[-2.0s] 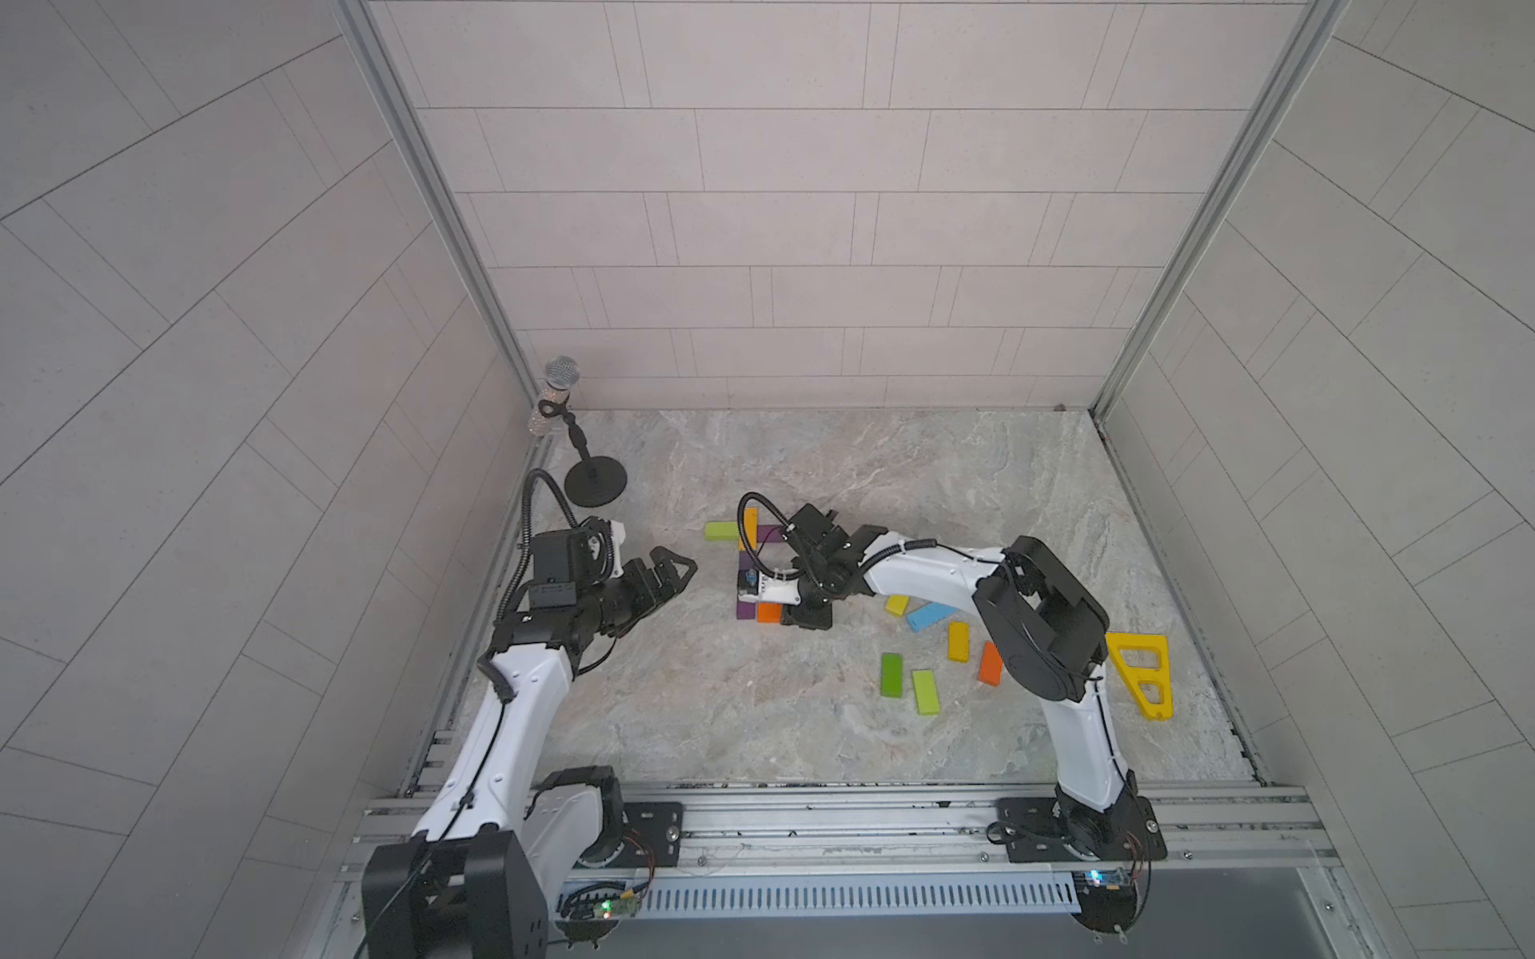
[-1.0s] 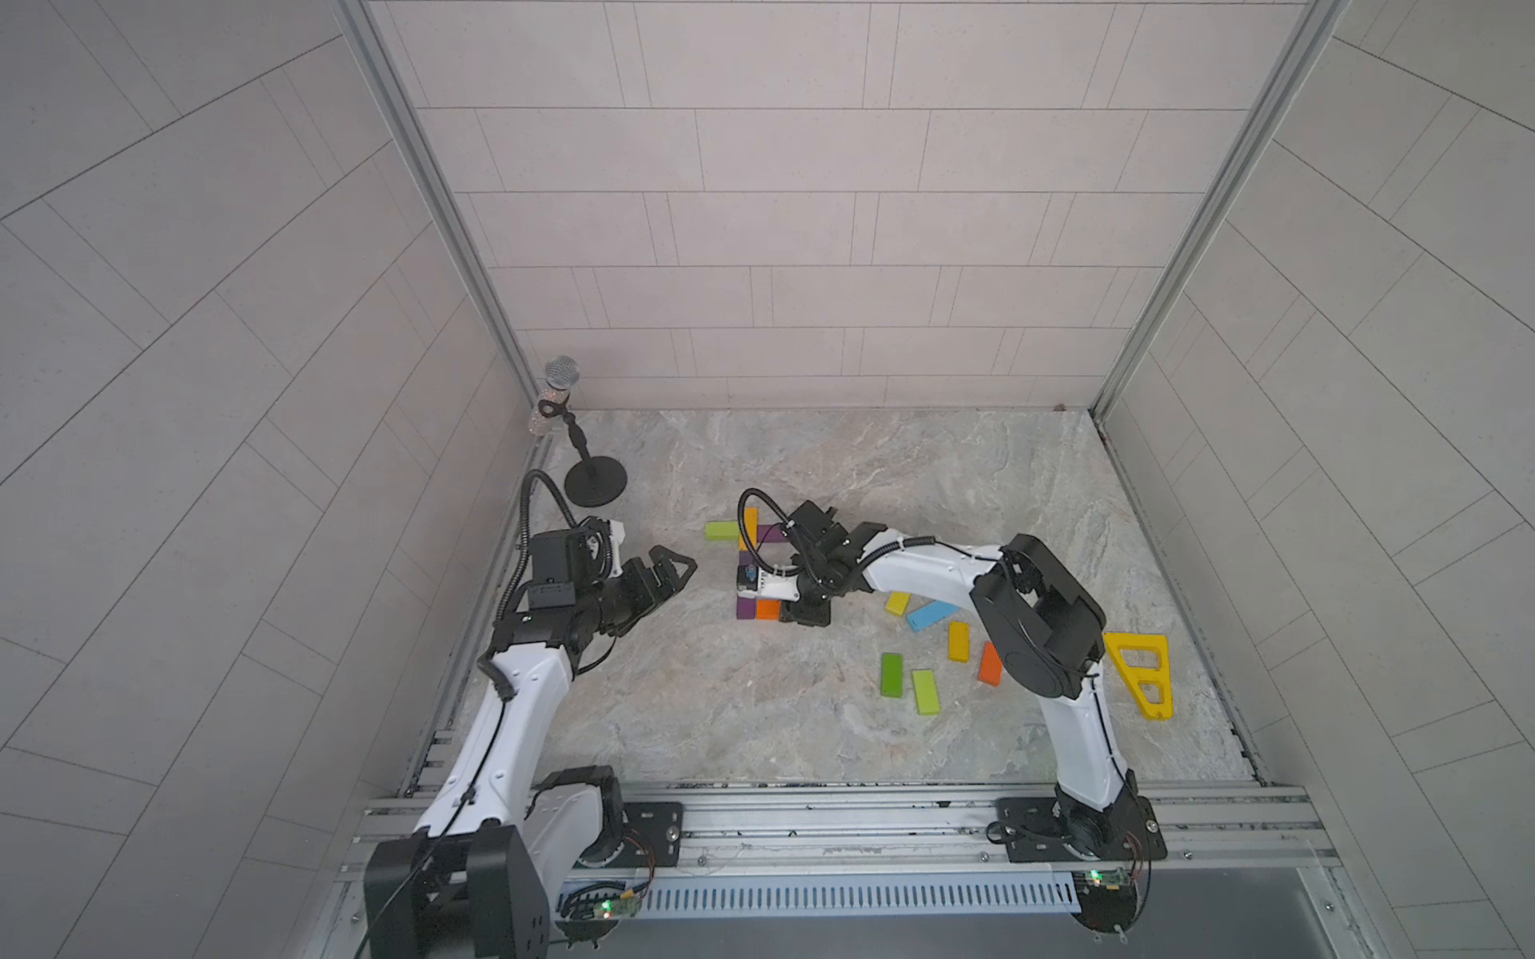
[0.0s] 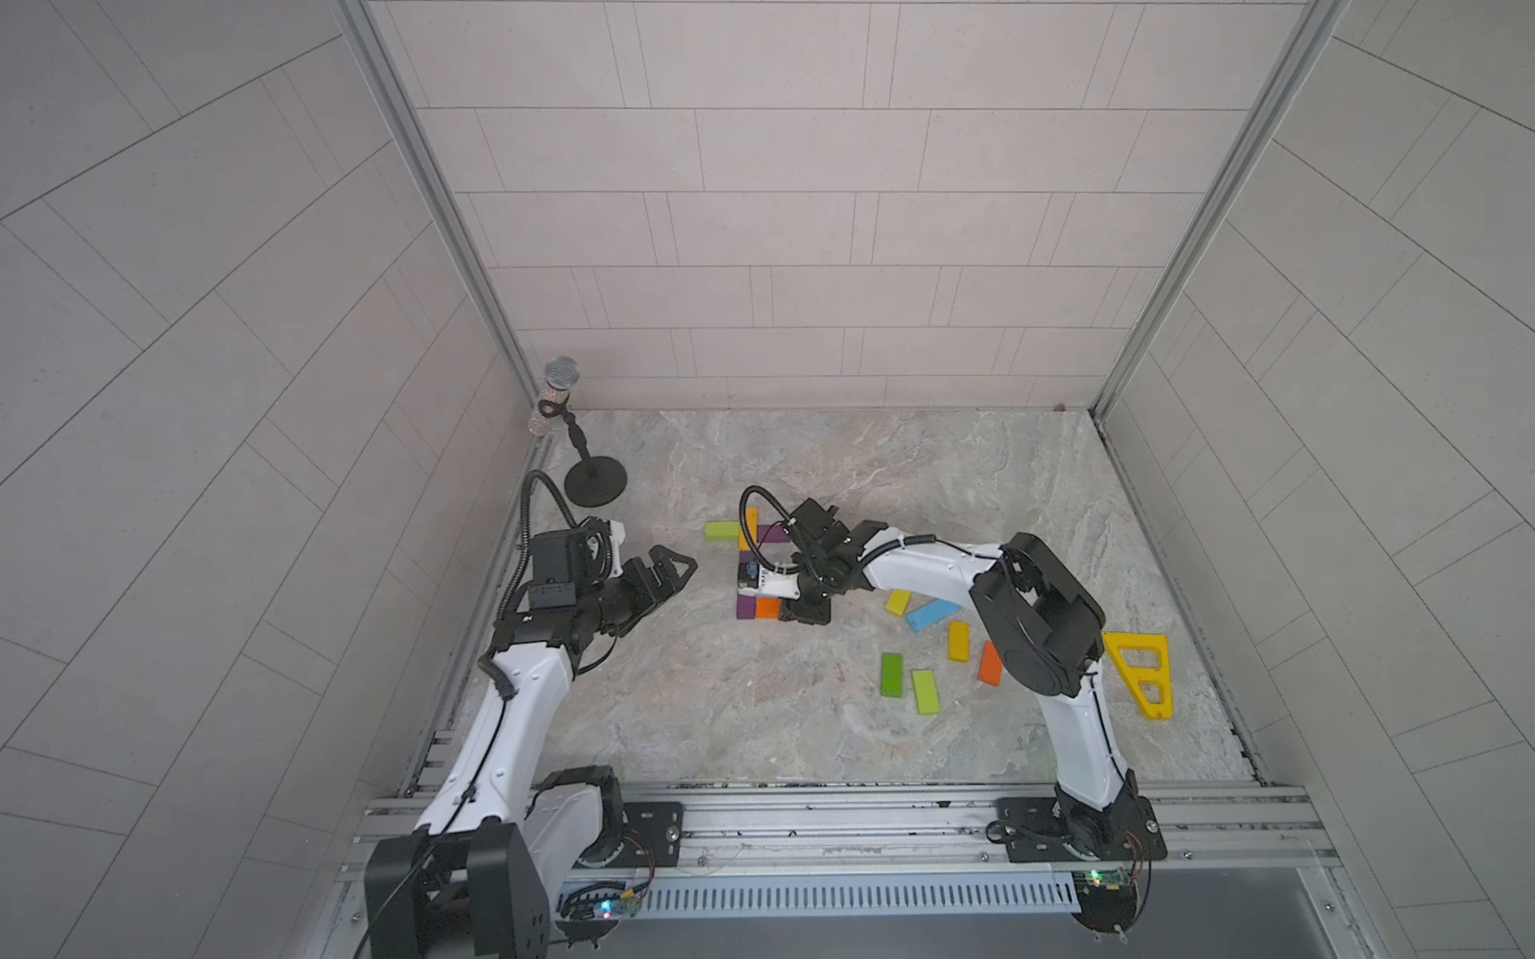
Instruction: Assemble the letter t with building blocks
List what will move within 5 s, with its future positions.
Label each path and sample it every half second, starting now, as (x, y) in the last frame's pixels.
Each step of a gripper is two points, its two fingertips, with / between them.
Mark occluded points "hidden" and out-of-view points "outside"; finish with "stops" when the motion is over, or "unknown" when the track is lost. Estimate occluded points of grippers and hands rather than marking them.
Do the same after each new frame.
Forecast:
right gripper: (784, 621)/(784, 597) (784, 621)/(784, 597) (784, 621)/(784, 597) (779, 623)/(782, 592) (778, 629)/(783, 588) (791, 623)/(797, 588) (819, 587)/(829, 576) (825, 599)/(828, 590) (819, 606)/(819, 596) stops

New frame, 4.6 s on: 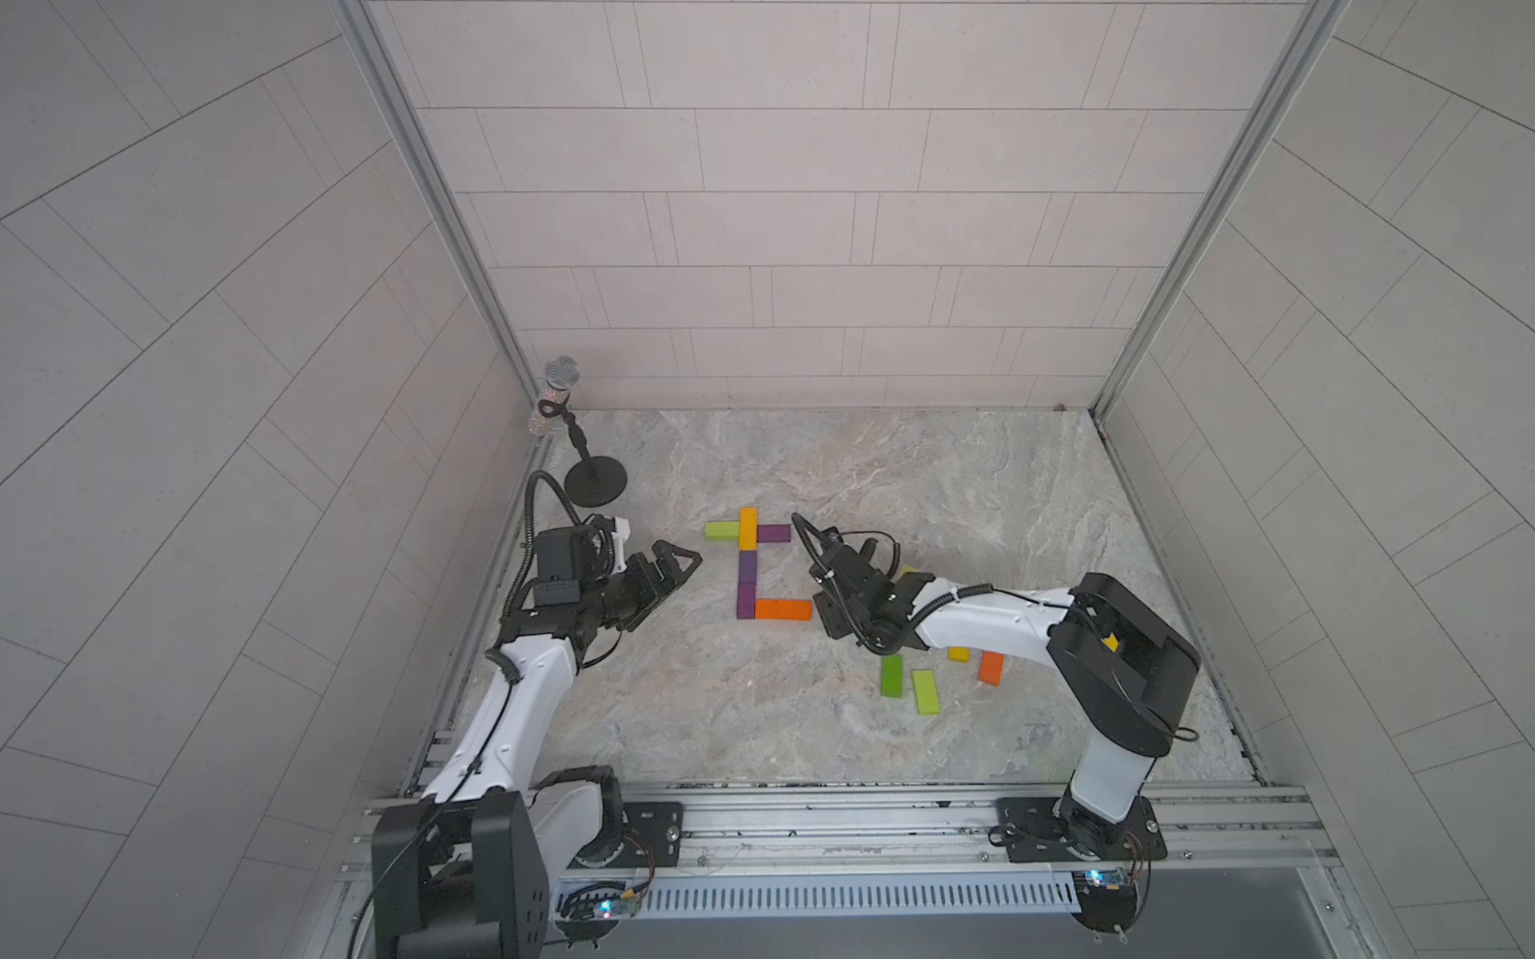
left gripper: (703, 556)/(698, 566) (702, 557)/(697, 567) (701, 558)/(696, 567) (700, 559)/(696, 568) (766, 578)/(758, 599) (796, 583)/(786, 611) (775, 591)/(766, 613) (752, 599)/(745, 613) (748, 596)/(743, 608) (745, 591)/(740, 603) (741, 584)/(736, 596)
right gripper: (815, 607)/(815, 597) (815, 607)/(815, 598) (815, 608)/(815, 599) (815, 609)/(815, 599) (907, 609)/(906, 585) (922, 610)/(920, 579) (897, 605)/(914, 589) (879, 601)/(914, 599) (883, 598)/(913, 598) (884, 584)/(908, 585) (879, 550)/(901, 547)

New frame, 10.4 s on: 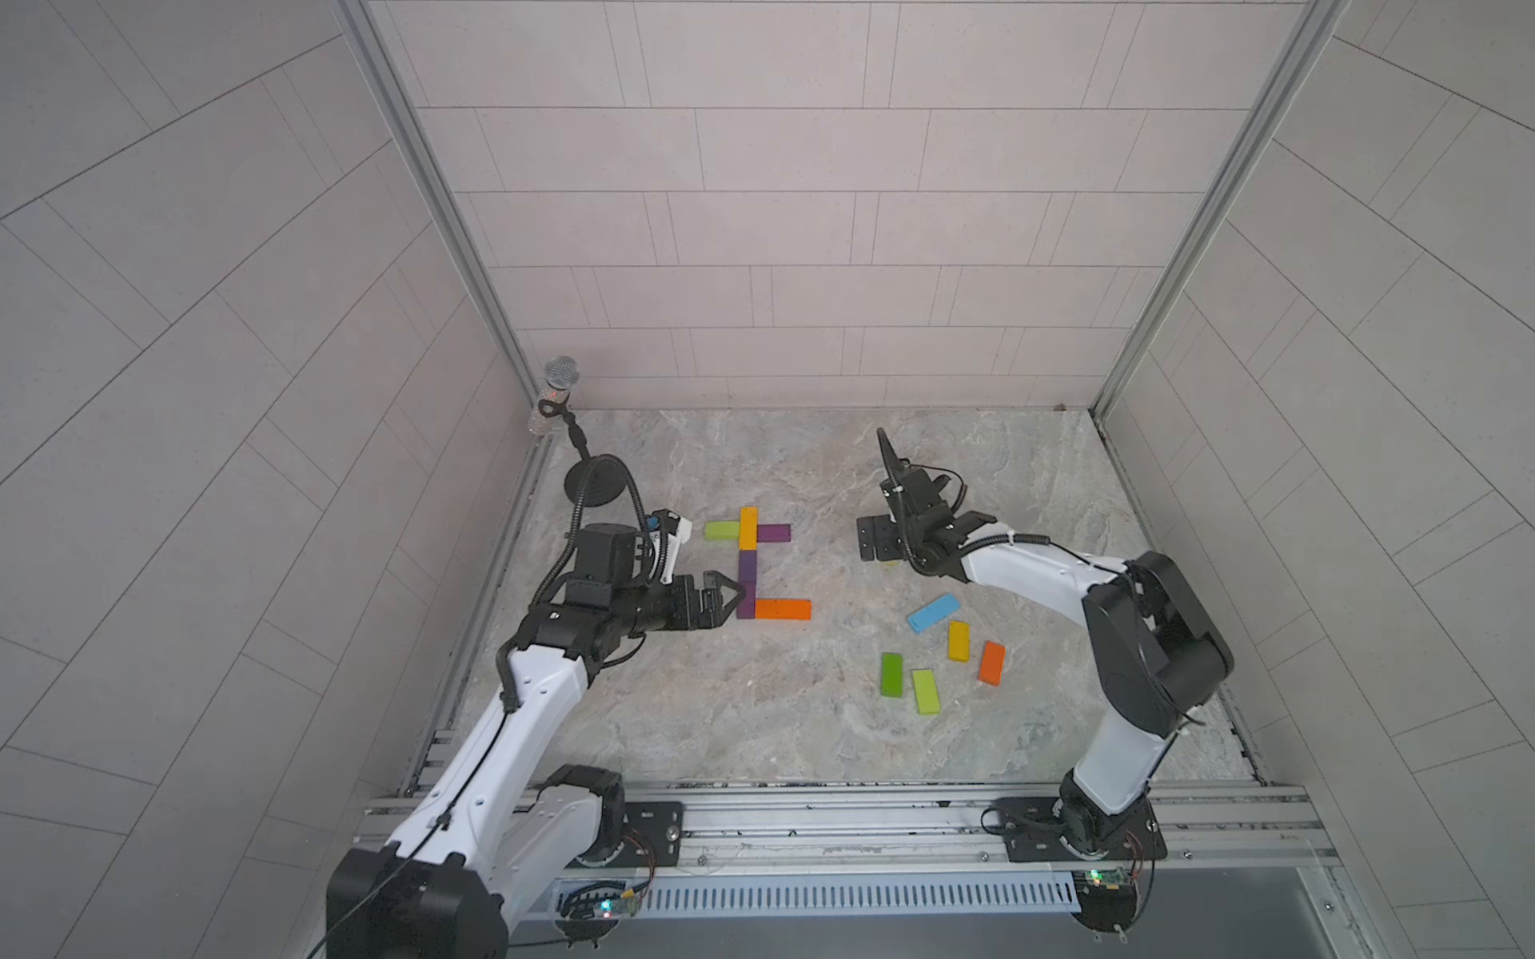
short amber-yellow block: (957, 640) hidden hidden (957, 640) hidden hidden hidden hidden hidden hidden (873, 501)
left gripper: (744, 585)/(739, 595) (746, 583)/(741, 592) (746, 583)/(741, 592) (746, 583)/(741, 592) (746, 583)/(741, 592) (746, 583)/(741, 592) (746, 584)/(741, 593) (746, 585)/(741, 594) (750, 572)/(745, 581) (756, 549)/(751, 559) (768, 519)/(761, 531)
right gripper: (861, 542)/(897, 539) (887, 581)/(916, 571) (904, 623)/(926, 601) (900, 618)/(924, 598) (907, 638)/(931, 618) (940, 645)/(974, 645) (942, 644)/(972, 644) (944, 643)/(970, 643) (942, 612)/(962, 608) (934, 560)/(948, 550) (877, 517)/(890, 499)

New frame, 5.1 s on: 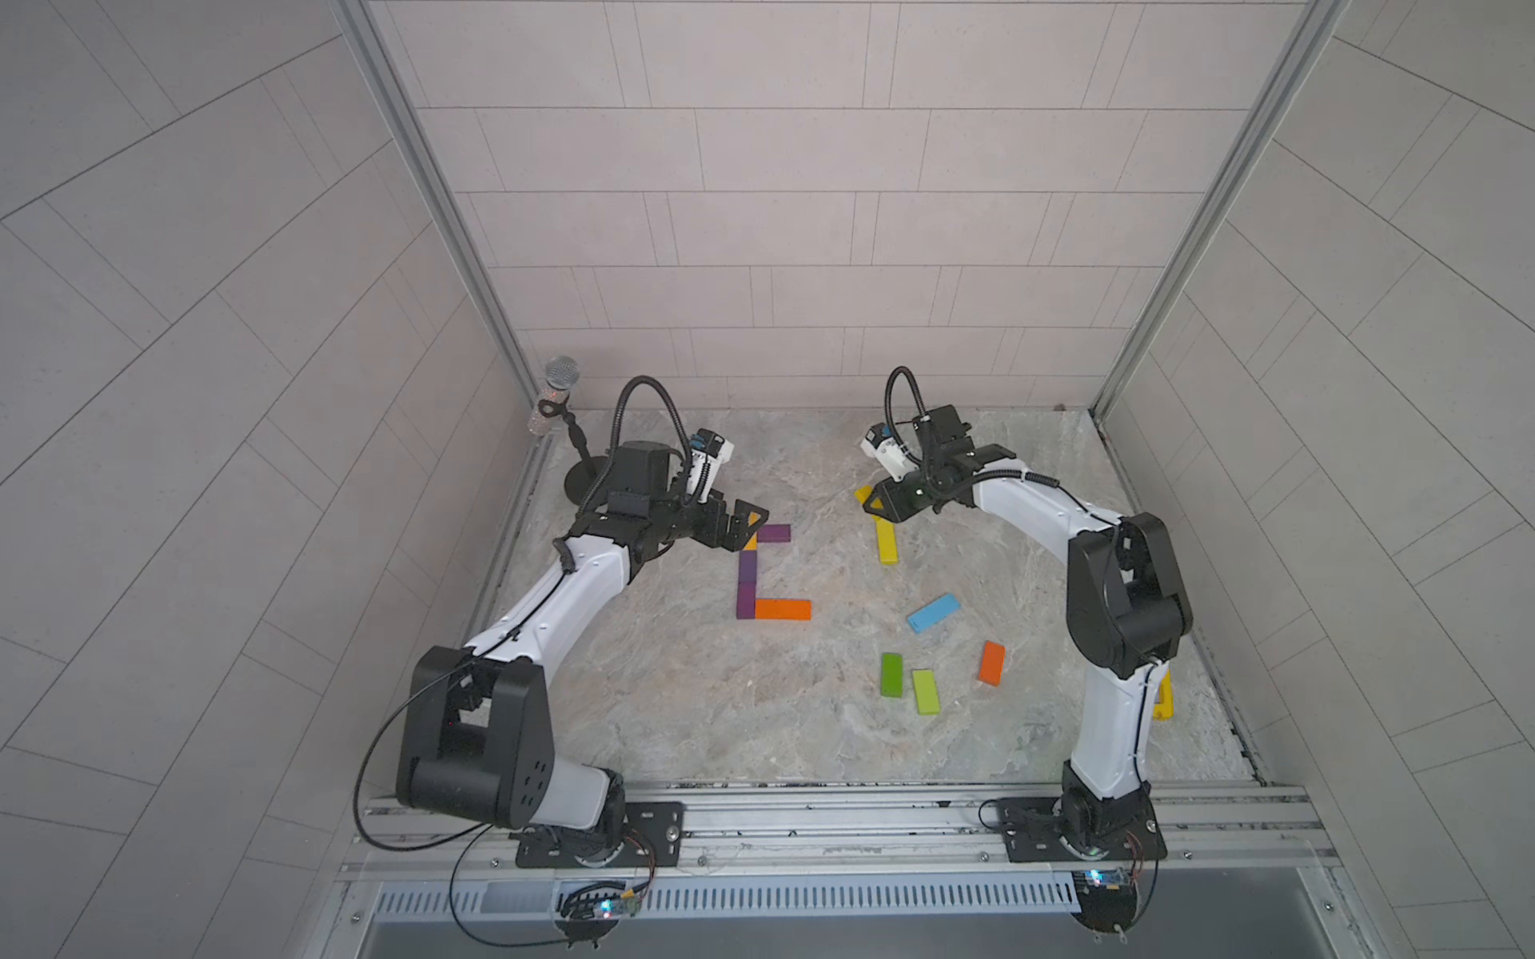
short amber-yellow block: (873, 501) (856, 518) (854, 535) stops
right gripper: (866, 508)/(878, 489) (851, 527)/(861, 508) (851, 544)/(859, 525) stops

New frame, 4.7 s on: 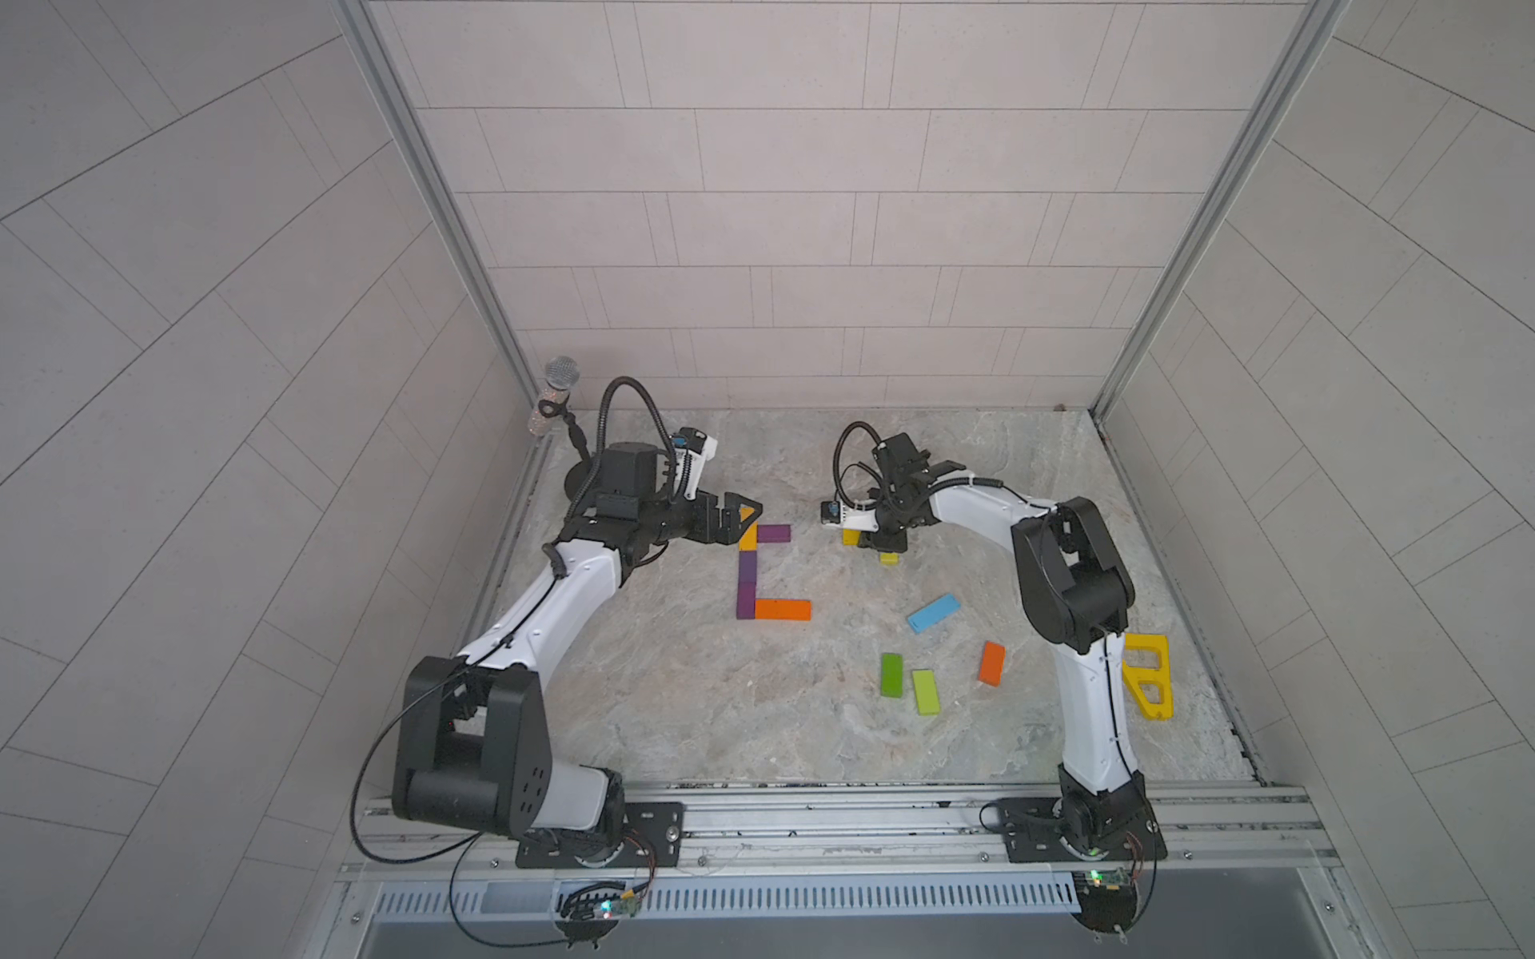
right gripper: (861, 547)/(863, 527) (863, 547)/(863, 527) (866, 549)/(868, 527) (866, 528)/(874, 508) (885, 489)/(897, 479) (921, 542)/(921, 520) (911, 535)/(911, 520) (904, 537)/(904, 525) stops

